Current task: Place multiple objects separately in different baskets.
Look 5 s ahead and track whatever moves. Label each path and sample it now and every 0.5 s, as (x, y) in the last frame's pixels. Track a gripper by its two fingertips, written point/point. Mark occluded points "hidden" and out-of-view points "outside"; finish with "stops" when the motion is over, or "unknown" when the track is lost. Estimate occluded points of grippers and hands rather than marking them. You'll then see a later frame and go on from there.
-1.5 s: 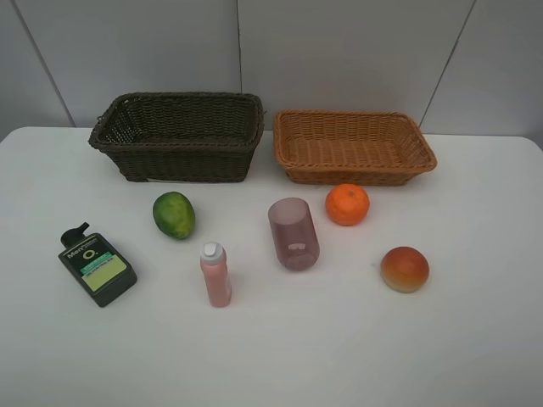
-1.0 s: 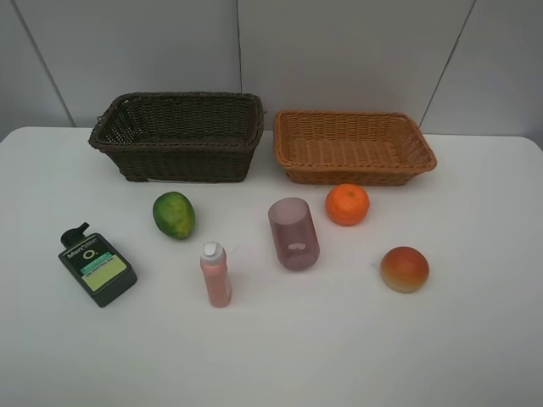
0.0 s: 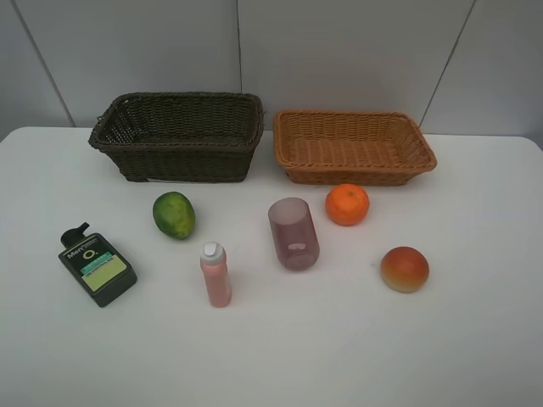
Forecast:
black robot gripper: outside outside outside outside outside (17, 184)/(84, 203) (65, 173)/(128, 196) (123, 176)/(181, 204) (170, 194)/(224, 227) (165, 223)/(230, 245) (158, 254)/(229, 270)

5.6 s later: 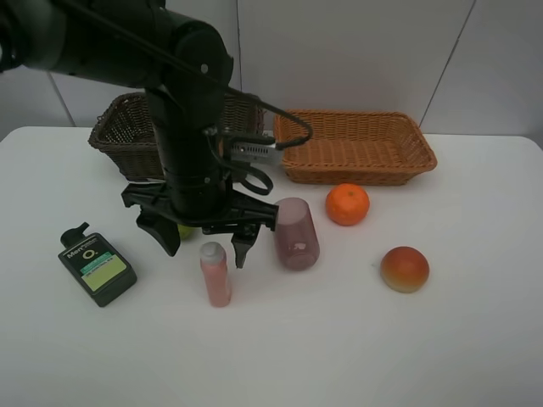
pink bottle with white cap: (216, 274) (216, 274) (216, 274) (216, 274) (215, 275) (214, 275) (212, 263) (200, 191) (161, 120) (129, 95) (126, 91)
black robot gripper: (172, 256)/(239, 268) (178, 269)/(242, 281) (180, 278)/(243, 291) (183, 282)/(245, 294) (200, 285)/(229, 293) (201, 286)/(227, 293) (200, 274)/(226, 281) (187, 201)/(214, 208) (147, 125)/(175, 133) (116, 101)/(143, 106) (114, 98)/(138, 100)

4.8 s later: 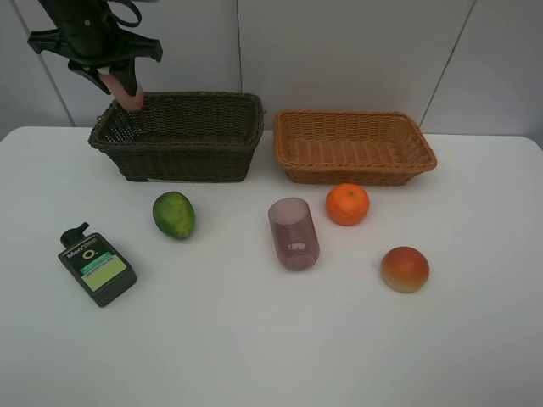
pink bottle with white cap: (120, 86) (136, 101) (138, 107) (154, 126) (170, 142) stops
black robot gripper: (109, 94)/(133, 96) (124, 105)/(147, 110) (126, 111)/(149, 115) (121, 111)/(156, 116) (109, 106)/(159, 110) (83, 91)/(140, 97) (79, 124)/(142, 134) (99, 165)/(161, 170) (118, 183)/(177, 180) (137, 200)/(194, 190) (141, 208)/(197, 193)

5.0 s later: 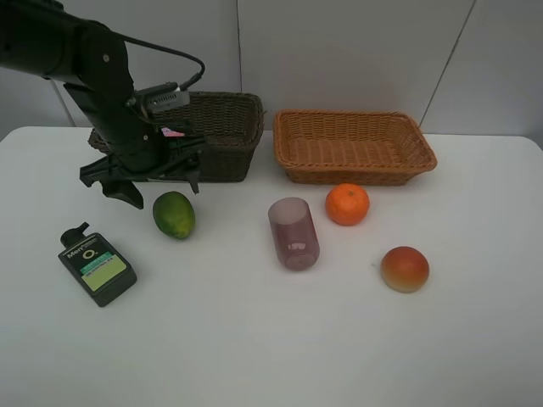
green mango: (174, 215) (174, 215) (174, 215) (173, 215) (171, 215) (171, 215) (171, 215) (171, 215) (173, 217) (177, 216) (186, 211)
black robot gripper: (141, 209)/(197, 193) (143, 217)/(197, 204) (144, 225)/(198, 213) (144, 228)/(197, 218) (147, 225)/(199, 215) (148, 225)/(199, 215) (147, 229)/(199, 220) (152, 231)/(195, 223) (154, 233)/(197, 224) (158, 232)/(201, 224) (168, 221)/(211, 222)

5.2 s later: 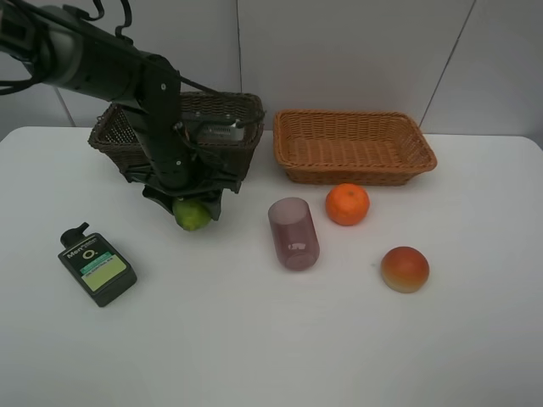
green mango: (191, 208) (206, 180) (255, 119) (295, 89) (325, 86) (325, 113) (325, 123) (315, 134) (305, 139) (300, 139) (300, 139)
black robot gripper: (173, 215)/(216, 220) (189, 183)/(229, 199) (242, 135)/(272, 142) (288, 112)/(312, 110) (323, 109)/(344, 102) (327, 139)/(345, 126) (327, 153)/(344, 136) (328, 152)/(347, 121) (326, 134)/(345, 106) (277, 109)/(310, 130) (241, 125)/(290, 152)

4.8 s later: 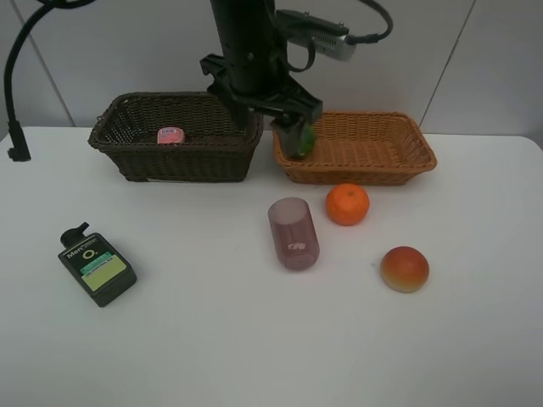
black robot gripper: (242, 129)/(291, 157) (236, 117)/(286, 144) (171, 140)/(228, 156) (106, 162)/(169, 169) (74, 199)/(139, 191) (50, 239)/(115, 215) (25, 279)/(92, 240) (43, 283)/(104, 245) (59, 286)/(116, 250) (69, 282)/(124, 247) (73, 282)/(126, 245)

